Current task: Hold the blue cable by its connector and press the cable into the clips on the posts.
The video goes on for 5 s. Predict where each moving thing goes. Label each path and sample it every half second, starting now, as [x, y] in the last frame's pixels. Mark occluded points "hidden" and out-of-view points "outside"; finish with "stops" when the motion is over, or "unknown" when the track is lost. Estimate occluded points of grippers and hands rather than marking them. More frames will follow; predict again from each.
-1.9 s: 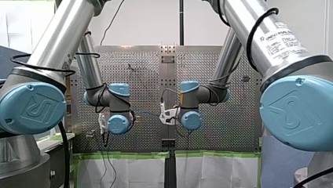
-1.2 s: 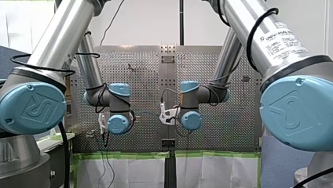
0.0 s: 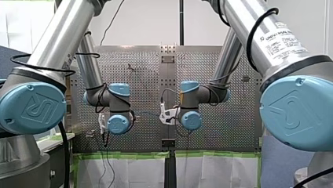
blue cable: [119, 145] [119, 145] [119, 145] [119, 146] [118, 149] [118, 150] [118, 152] [117, 151] [117, 145] [115, 138] [114, 132]
robot's left gripper: [131, 115] [131, 115] [131, 115] [131, 115] [127, 125] [127, 127] [127, 127] [128, 125] [127, 118] [128, 103] [129, 87]
robot's right gripper: [177, 111] [177, 111] [177, 111] [177, 111] [177, 111] [177, 112] [179, 125] [179, 122] [174, 103] [172, 92] [167, 86]

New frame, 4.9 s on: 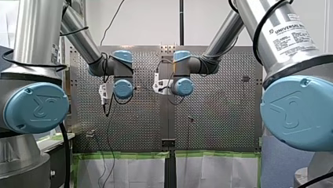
blue cable: [114, 133] [113, 130] [111, 127] [110, 124] [112, 124] stops
robot's left gripper: [129, 89] [123, 85] [118, 79] [118, 65] [120, 70] [119, 71] [121, 69] [121, 66] [120, 66] [122, 69] [121, 69]
robot's right gripper: [168, 88] [164, 87] [159, 82] [153, 78] [154, 74] [156, 75] [155, 70] [156, 68] [158, 68] [159, 68] [159, 72]

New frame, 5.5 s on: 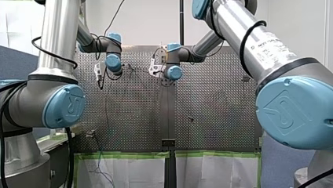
robot's left gripper: [119, 71] [117, 75] [121, 69] [122, 67] [125, 61] [125, 61] [127, 63] [128, 63] [134, 60] [139, 63] [138, 68]

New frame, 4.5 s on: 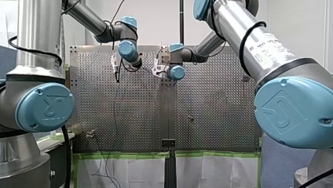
blue cable: [118, 121] [119, 121] [118, 121] [118, 120] [119, 120] [119, 120] [120, 120] [119, 118] [119, 117] [121, 115] [123, 113]
robot's left gripper: [139, 63] [138, 68] [139, 65] [139, 63] [139, 64] [139, 64] [140, 63] [146, 69] [150, 76] [156, 83] [166, 88]
robot's right gripper: [164, 73] [164, 73] [164, 73] [164, 73] [164, 73] [164, 73] [165, 74] [172, 85] [179, 90] [182, 82] [185, 90]

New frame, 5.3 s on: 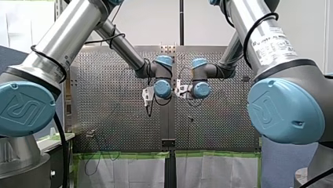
blue cable: [124, 113] [126, 113] [128, 113] [130, 113] [131, 113] [132, 113] stops
robot's left gripper: [168, 94] [170, 99] [173, 111] [175, 117] [175, 117] [174, 121] [178, 120] [184, 122] [185, 121] [189, 118] [188, 117]
robot's right gripper: [189, 94] [194, 107] [200, 125] [207, 124] [210, 123] [215, 124] [213, 122] [215, 121] [218, 121] stops

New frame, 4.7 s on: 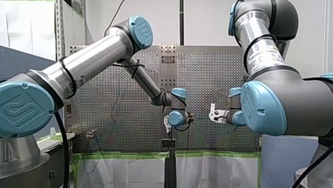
robot's left gripper: [190, 117] [187, 117] [189, 118] [188, 118] [188, 127] [190, 126] [190, 119] [189, 119] [186, 126] [191, 123] [189, 120]

